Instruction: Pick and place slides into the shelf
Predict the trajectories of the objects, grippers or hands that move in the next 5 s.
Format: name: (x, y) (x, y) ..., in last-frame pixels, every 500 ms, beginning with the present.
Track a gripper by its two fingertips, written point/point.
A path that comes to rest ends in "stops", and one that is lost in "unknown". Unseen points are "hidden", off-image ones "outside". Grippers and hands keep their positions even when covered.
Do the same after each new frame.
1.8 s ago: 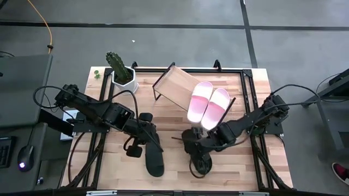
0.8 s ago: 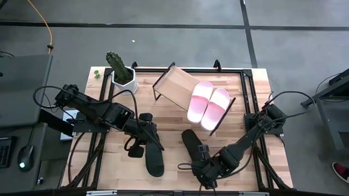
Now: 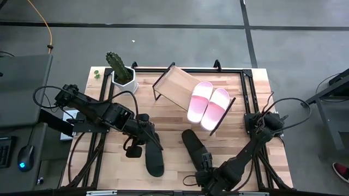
robot's right gripper: (201, 178)/(199, 169) (202, 170)/(200, 159) (204, 170)/(201, 159) (203, 167)/(201, 157) (201, 164)/(199, 154) (200, 162)/(198, 152) (199, 161)/(199, 153) (199, 157)/(199, 157) (198, 158)/(198, 158) (195, 159)/(195, 159) (192, 158)/(192, 158)

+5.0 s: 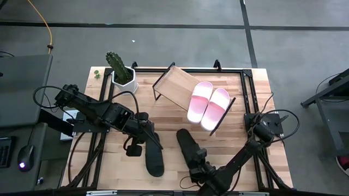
black slide sandal: (191, 150) (187, 156) (181, 147) (178, 134) (178, 115) (178, 103) (178, 97) (178, 94) (181, 90) (182, 86) (180, 79)
robot's left gripper: (147, 140)/(147, 141) (148, 137)/(148, 138) (148, 137)/(148, 138) (148, 137)/(148, 138) (147, 137)/(147, 138) (144, 129)/(144, 130) (136, 116)/(135, 117) stops
robot's right gripper: (192, 158)/(192, 158) (188, 158)/(188, 158) (185, 150)/(185, 150) (180, 137)/(180, 137) (179, 117)/(179, 117) (179, 101)/(179, 101) (179, 94)/(179, 94) (180, 92)/(180, 92) (183, 86)/(183, 86) (183, 84)/(183, 84) (184, 75)/(184, 75)

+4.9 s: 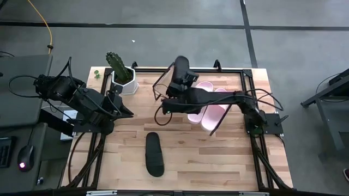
black slide sandal: (179, 80) (183, 75) (187, 69) (194, 62) (202, 56) (218, 64) (220, 69) (210, 71) (200, 77) (194, 83) (190, 88)
robot's left gripper: (133, 115)/(133, 116) (134, 115)/(133, 116) (135, 117)/(135, 118) (135, 118)/(135, 119) (135, 118)/(135, 119) (136, 117)/(135, 118) (137, 117)/(137, 118) (138, 117)/(138, 119) stops
robot's right gripper: (182, 77)/(182, 77) (186, 74)/(186, 74) (190, 66)/(190, 66) (195, 58)/(195, 58) (202, 53)/(202, 53) (225, 57)/(225, 57) (227, 63)/(227, 63) (215, 66)/(215, 66) (204, 73)/(204, 73) (198, 81)/(198, 81) (192, 83)/(192, 83)

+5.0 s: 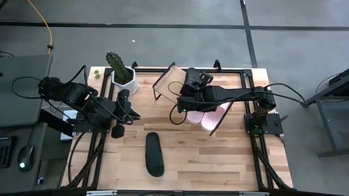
black slide sandal: (190, 88) (186, 90) (186, 91) (188, 96) (189, 102) (183, 112) (176, 116) (177, 121) (175, 121) (173, 121) (171, 122)
robot's left gripper: (140, 117)/(140, 119) (140, 117)/(140, 118) (145, 119)/(145, 120) (153, 117)/(153, 119) (164, 125)/(164, 127) (168, 120)/(167, 132) (175, 122)/(173, 137) (175, 118)/(174, 132) (175, 120)/(174, 134) (176, 122)/(175, 135) (176, 132)/(176, 136)
robot's right gripper: (192, 83)/(192, 83) (186, 88)/(186, 88) (185, 87)/(185, 87) (188, 92)/(188, 92) (189, 100)/(189, 100) (183, 109)/(183, 109) (177, 113)/(177, 113) (178, 119)/(178, 119) (176, 118)/(176, 118) (174, 118)/(174, 118) (172, 118)/(172, 118)

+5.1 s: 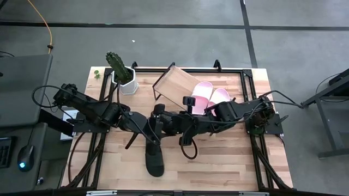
black slide sandal: (171, 122) (170, 123) (167, 125) (163, 113) (159, 103) (158, 97) (160, 99) (151, 94) (155, 95) (158, 97) (161, 98)
robot's left gripper: (176, 133)/(176, 135) (175, 133)/(175, 135) (173, 133)/(173, 135) (173, 131)/(173, 133) (168, 116)/(168, 117) (165, 113)/(164, 115) (158, 108)/(158, 110) (149, 111)/(149, 113) (147, 120)/(146, 121) (150, 120)/(149, 121) (154, 122)/(153, 124)
robot's right gripper: (172, 118)/(172, 118) (172, 119)/(172, 119) (175, 118)/(176, 110) (192, 107)/(195, 99) (192, 108)/(196, 99) (191, 106)/(194, 97) (185, 108)/(190, 101) (177, 97)/(183, 95) (176, 72)/(180, 72) (177, 70)/(179, 70) (171, 74)/(173, 74)

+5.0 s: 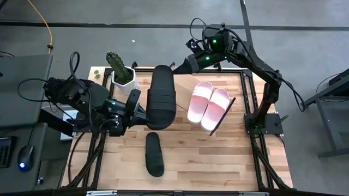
robot's right gripper: (171, 74)/(173, 74) (166, 79)/(167, 79) (163, 76)/(164, 77) (164, 76)/(165, 76) (166, 67)/(168, 67) (164, 69)/(165, 69) (164, 67)/(165, 67) (164, 65)/(165, 65) (163, 63)/(164, 64) (163, 64)/(165, 65) (162, 71)/(164, 71)

